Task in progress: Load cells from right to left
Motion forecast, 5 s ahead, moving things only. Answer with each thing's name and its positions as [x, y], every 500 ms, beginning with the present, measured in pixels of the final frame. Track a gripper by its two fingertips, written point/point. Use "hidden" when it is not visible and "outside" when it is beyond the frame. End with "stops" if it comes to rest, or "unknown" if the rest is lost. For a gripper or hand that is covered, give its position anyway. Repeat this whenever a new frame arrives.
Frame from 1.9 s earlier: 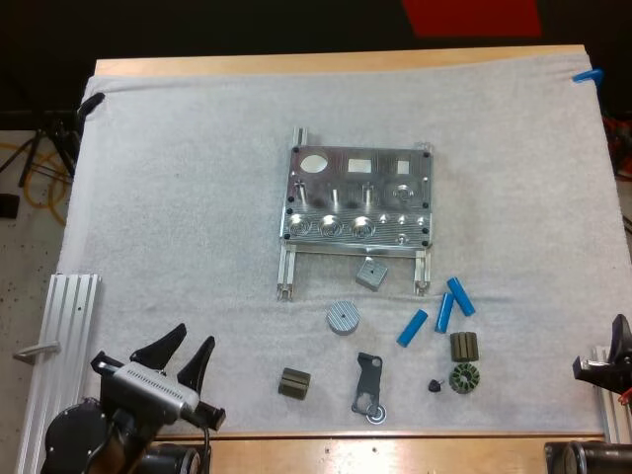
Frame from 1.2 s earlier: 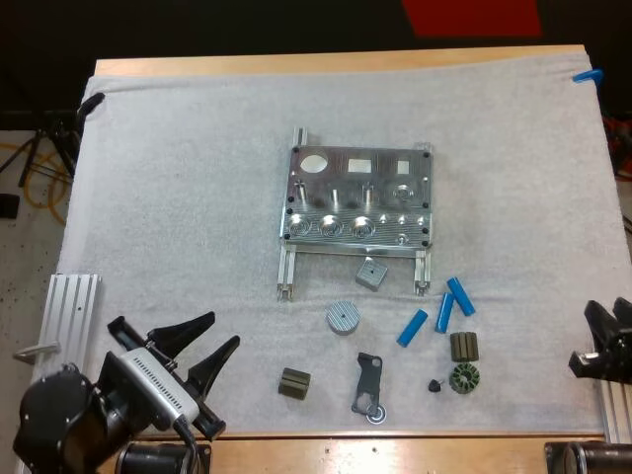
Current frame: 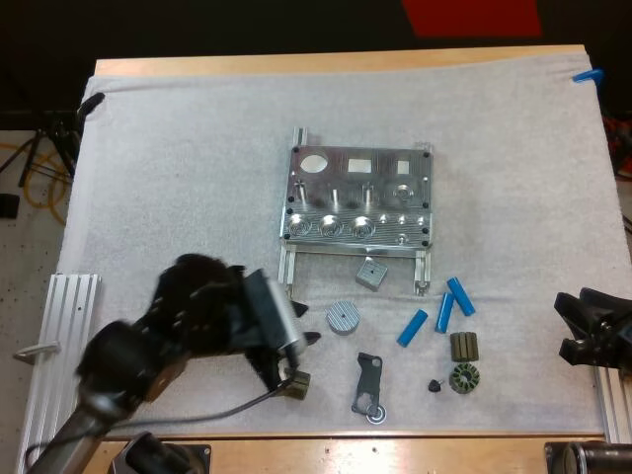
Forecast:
blue cylindrical battery cell: [412, 328] [412, 328] [412, 328] [412, 328] [412, 328] [412, 328] [417, 328] [430, 332] [427, 331] [425, 330] [422, 330]
robot's left gripper: [306, 308]/[320, 333] [365, 293]/[383, 320] [411, 316]/[428, 348] [417, 320]/[439, 345] [415, 312]/[439, 335] [413, 323]/[436, 345] [422, 340]/[432, 349] [433, 333]/[441, 343] [420, 319]/[426, 333] [420, 316]/[426, 333] [423, 325]/[427, 342]
robot's right gripper: [558, 302]/[583, 290] [559, 302]/[585, 290] [552, 296]/[585, 282] [553, 294]/[586, 279] [553, 293]/[586, 280] [553, 291]/[586, 277] [554, 283]/[587, 269] [536, 293]/[567, 276] [512, 309]/[536, 292] [489, 313]/[506, 300] [452, 329]/[466, 318]

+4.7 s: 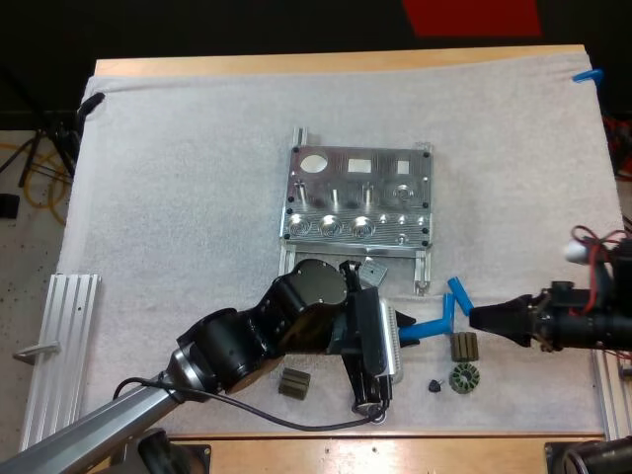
blue cylindrical battery cell: [424, 330] [421, 331] [420, 329] [423, 329] [428, 335] [433, 339] [433, 331] [433, 329] [429, 332] [428, 333] [441, 316]
robot's left gripper: [422, 323]/[427, 340] [420, 327]/[424, 344] [418, 327]/[423, 344] [421, 327]/[426, 344] [428, 329]/[432, 346] [435, 336]/[438, 353] [432, 324]/[436, 341] [436, 323]/[441, 340] [429, 328]/[433, 346] [422, 331]/[427, 353] [419, 323]/[427, 370]
robot's right gripper: [474, 319]/[489, 307] [445, 331]/[458, 321] [436, 327]/[448, 317] [434, 324]/[446, 314] [431, 327]/[444, 317] [434, 327]/[443, 320] [433, 330]/[444, 320] [437, 327]/[443, 321] [435, 330]/[440, 324] [433, 333]/[438, 325] [437, 325]/[443, 317]

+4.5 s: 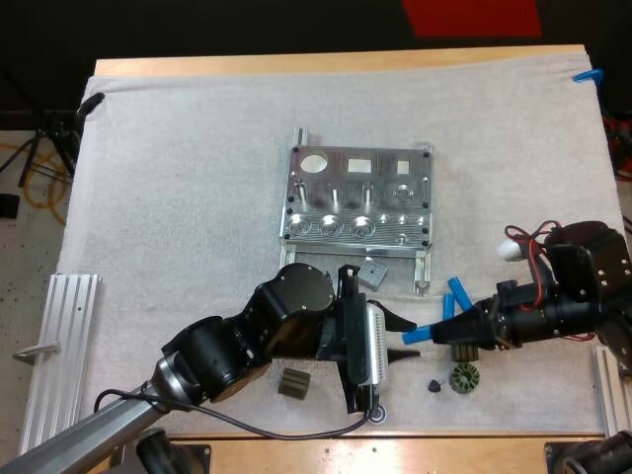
blue cylindrical battery cell: [428, 333] [441, 316] [453, 299] [465, 278] [459, 238] [433, 228] hidden hidden hidden hidden hidden
robot's left gripper: [422, 331]/[427, 353] [419, 323]/[427, 370] [354, 305]/[375, 349] [319, 279]/[356, 305] [316, 276]/[353, 300] [289, 270]/[330, 290] stops
robot's right gripper: [433, 333]/[438, 325] [437, 325]/[443, 317] [448, 313]/[456, 303] [467, 286]/[476, 274] [462, 239]/[472, 226] [432, 227]/[439, 213] [419, 220]/[425, 207] [417, 215]/[423, 203] [417, 215]/[423, 202] [426, 216]/[432, 204] [421, 212]/[427, 200]

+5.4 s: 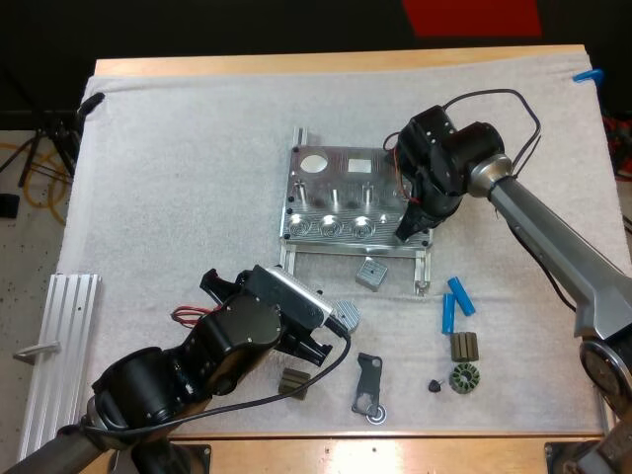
robot's left gripper: [286, 272]/[327, 291] [286, 272]/[327, 291] [286, 272]/[327, 291] [286, 272]/[327, 291] [287, 271]/[327, 292] [294, 272]/[334, 295] [305, 270]/[343, 294] [349, 281]/[383, 308] [375, 284]/[407, 312] [417, 315]/[450, 340] [442, 316]/[476, 334]
robot's right gripper: [422, 215]/[428, 203] [422, 216]/[428, 204] [414, 216]/[429, 190] [423, 194]/[441, 165] [445, 203]/[468, 175] [470, 213]/[499, 190] [483, 281]/[510, 258] [500, 316]/[527, 297] [499, 338]/[523, 321] [510, 333]/[537, 317] [519, 342]/[549, 327]

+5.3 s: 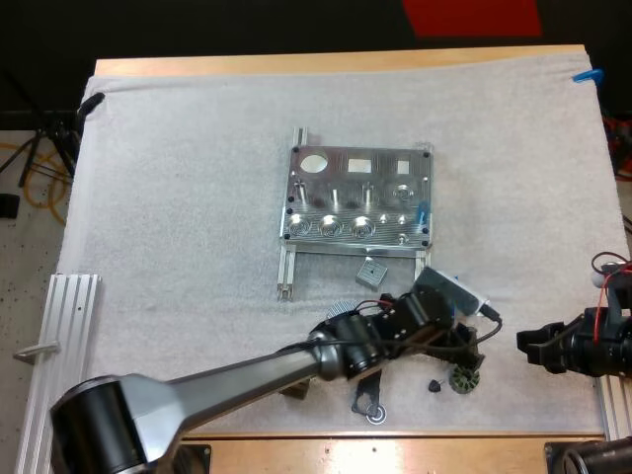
blue cylindrical battery cell: [448, 313] hidden hidden hidden hidden [453, 314] [435, 315] [428, 321] [432, 336] [433, 343] [435, 352]
robot's left gripper: [457, 319]/[491, 334] [461, 322]/[496, 336] [448, 319]/[484, 328] [445, 318]/[480, 325] [458, 327]/[478, 332] [461, 333]/[474, 336] [440, 325]/[453, 331] [422, 312]/[430, 326] [424, 335]/[430, 350] [428, 344]/[432, 360] [430, 348]/[434, 365]
robot's right gripper: [519, 343]/[549, 327] [520, 343]/[549, 328] [521, 345]/[550, 329] [521, 346]/[550, 330] [521, 346]/[550, 330] [521, 346]/[550, 330] [521, 346]/[550, 330] [510, 351]/[536, 334] [488, 351]/[508, 336] [472, 336]/[487, 327] [438, 350]/[452, 341]

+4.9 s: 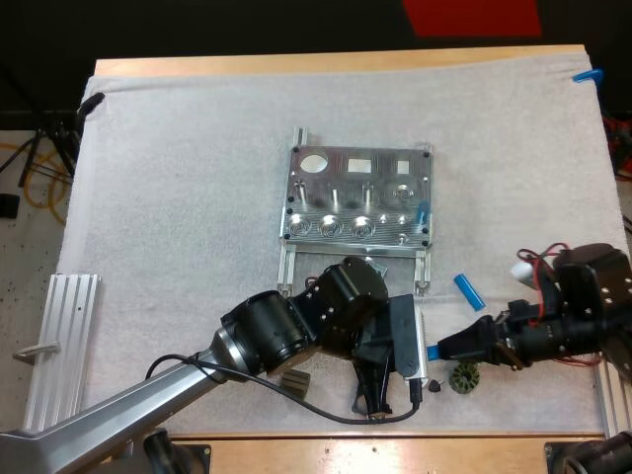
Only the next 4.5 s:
blue cylindrical battery cell: [434, 352] [436, 353] [432, 336] [432, 338] [433, 345] [436, 338] [439, 331] [460, 316] [473, 296] [452, 272]
robot's left gripper: [429, 348]/[433, 364] [429, 347]/[433, 363] [423, 334]/[428, 350] [427, 343]/[431, 359] [429, 342]/[433, 358] [429, 341]/[434, 358] [422, 311]/[437, 360] [360, 291]/[388, 337] [299, 287]/[339, 324] [259, 283]/[308, 302]
robot's right gripper: [445, 351]/[459, 342] [433, 344]/[447, 335] [434, 342]/[448, 334] [437, 340]/[447, 334] [436, 341]/[446, 335] [437, 340]/[444, 335] [438, 339]/[444, 333] [460, 313]/[469, 304] [479, 289]/[490, 277] [446, 270]/[454, 256]

